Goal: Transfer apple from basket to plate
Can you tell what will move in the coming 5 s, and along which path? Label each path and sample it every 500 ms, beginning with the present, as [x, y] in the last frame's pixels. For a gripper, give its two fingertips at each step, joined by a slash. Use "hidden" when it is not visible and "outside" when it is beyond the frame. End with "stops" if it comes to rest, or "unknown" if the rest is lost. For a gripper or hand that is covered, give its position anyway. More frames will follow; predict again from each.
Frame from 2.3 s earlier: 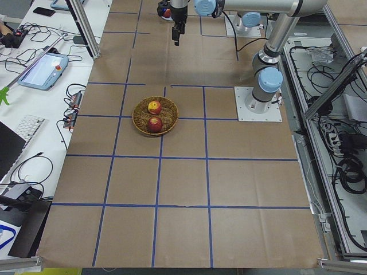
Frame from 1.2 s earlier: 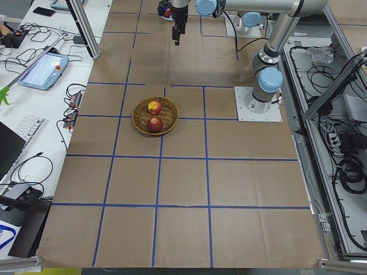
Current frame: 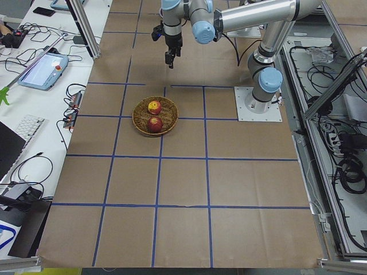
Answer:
red and yellow apple: [154, 108] [154, 108] [154, 108] [154, 108] [154, 108] [154, 90] [154, 71] [159, 55] [162, 52] stops
robot's left gripper: [172, 67]/[179, 56] [164, 91]/[171, 80] [153, 109]/[160, 98] [153, 115]/[160, 104] [155, 115]/[159, 108] [152, 100]/[156, 95] [155, 72]/[158, 67] [162, 59]/[164, 54] stops

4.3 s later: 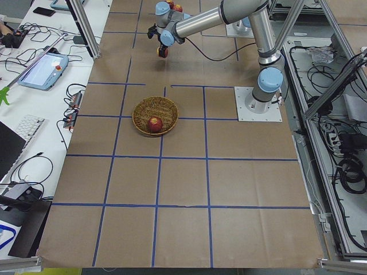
red and yellow apple: [163, 52] [163, 53] [163, 53] [163, 53] [163, 53] [163, 53] [163, 53] [163, 53] [163, 53] [163, 53] [162, 42]
robot's left gripper: [164, 58]/[166, 54] [164, 58]/[166, 54] [162, 57]/[165, 50] [157, 42]/[162, 33] [161, 28]/[166, 18] [174, 26]/[179, 15] [182, 33]/[187, 22] [184, 36]/[189, 25] stops
robot's right gripper: outside outside outside outside outside outside [170, 17]/[171, 9] [167, 41]/[169, 32] [165, 54]/[167, 46] [163, 61]/[165, 52] [162, 59]/[164, 53]

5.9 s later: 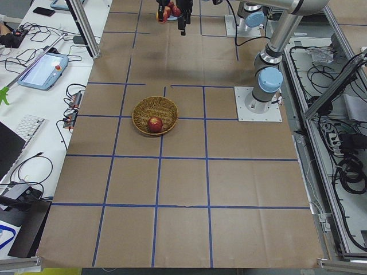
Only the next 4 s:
red and yellow apple: [162, 16] [164, 11] [166, 5] [167, 2] stops
robot's right gripper: [162, 25]/[163, 20] [167, 2]/outside [171, 1]/outside [171, 4]/[171, 1] [171, 5]/outside outside outside outside outside

